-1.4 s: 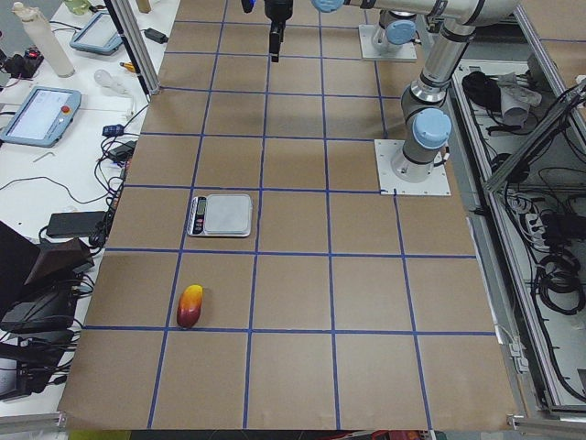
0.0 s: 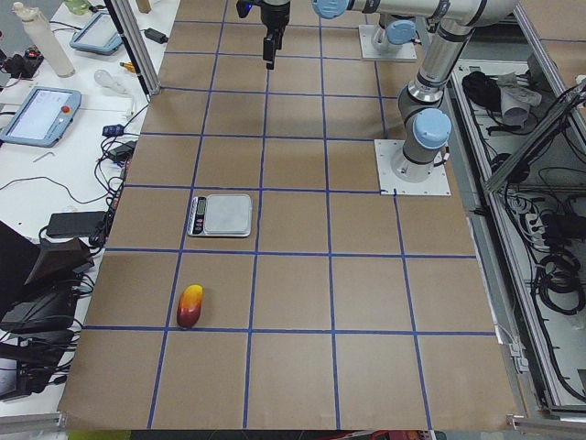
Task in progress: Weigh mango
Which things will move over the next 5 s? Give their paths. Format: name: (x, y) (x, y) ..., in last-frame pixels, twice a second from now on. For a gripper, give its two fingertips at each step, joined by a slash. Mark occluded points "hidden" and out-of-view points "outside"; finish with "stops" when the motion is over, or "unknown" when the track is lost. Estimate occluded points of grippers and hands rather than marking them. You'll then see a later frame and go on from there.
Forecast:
red and yellow mango: (190, 306) (190, 306) (190, 306) (190, 306) (190, 306) (190, 306) (190, 306) (190, 306) (190, 306) (190, 306) (194, 295)
robot's left gripper: (271, 70)/(278, 52) (260, 100)/(273, 80) (234, 137)/(254, 119) (207, 175)/(233, 161) (189, 221)/(219, 211) (175, 260)/(207, 254) (178, 293)/(210, 289) (178, 304)/(209, 304) (179, 307)/(209, 307) stops

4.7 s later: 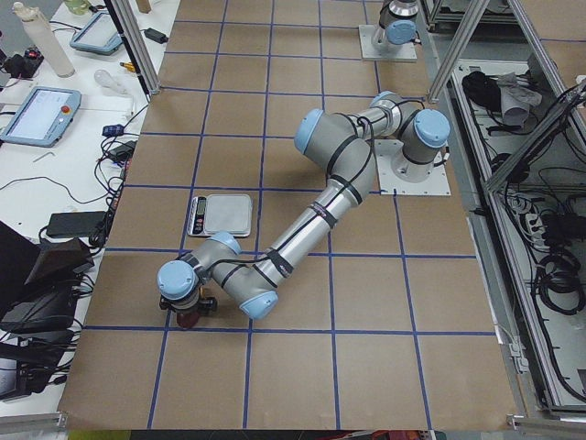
red and yellow mango: (190, 306) (197, 288) (205, 270) (212, 247) (216, 212) (218, 208) stops
robot's left gripper: (179, 308)/(208, 309) (182, 307)/(203, 308) (189, 288)/(210, 289) (204, 248)/(224, 249) (208, 215)/(227, 216) (212, 210)/(231, 211) (213, 212)/(234, 212) (210, 209)/(236, 210) (213, 192)/(241, 189) (241, 159)/(270, 150) (268, 132)/(293, 117)

